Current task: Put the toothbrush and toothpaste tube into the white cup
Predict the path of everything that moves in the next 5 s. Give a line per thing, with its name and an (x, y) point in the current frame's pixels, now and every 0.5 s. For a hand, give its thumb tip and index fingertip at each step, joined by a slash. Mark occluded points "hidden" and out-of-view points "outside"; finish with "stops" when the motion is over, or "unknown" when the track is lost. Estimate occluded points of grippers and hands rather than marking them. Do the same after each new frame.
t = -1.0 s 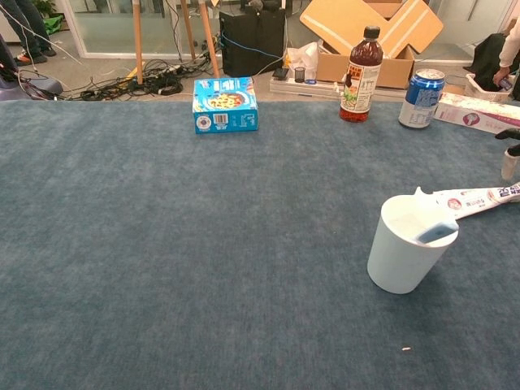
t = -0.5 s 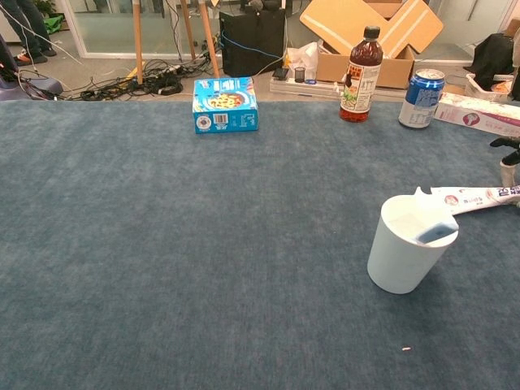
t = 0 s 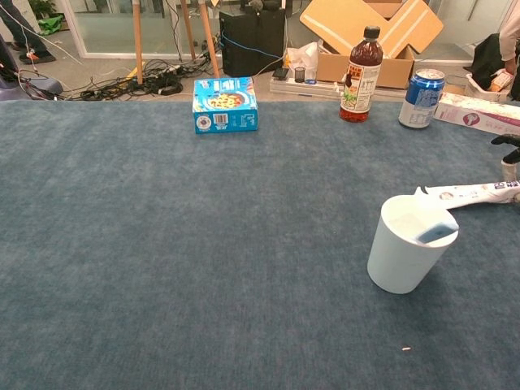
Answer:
white toothpaste tube: (478, 193) (489, 167) (490, 131) (481, 110) (472, 155) (460, 177) (452, 187) (442, 200) (437, 208) stops
light blue toothbrush: (424, 238) (424, 238) (424, 238) (424, 238) (423, 238) (420, 237) (419, 237) (424, 236) (433, 236) (441, 236) (441, 236)
five-fingered robot hand: (514, 200)/(510, 184) (518, 161)/(512, 145) (518, 138)/(513, 122) outside (516, 120)/(510, 108) (498, 156)/(481, 143) (478, 178)/(459, 163) (462, 197)/(442, 180) (455, 215)/(420, 186) (468, 216)/(405, 159) (502, 189)/(461, 119)

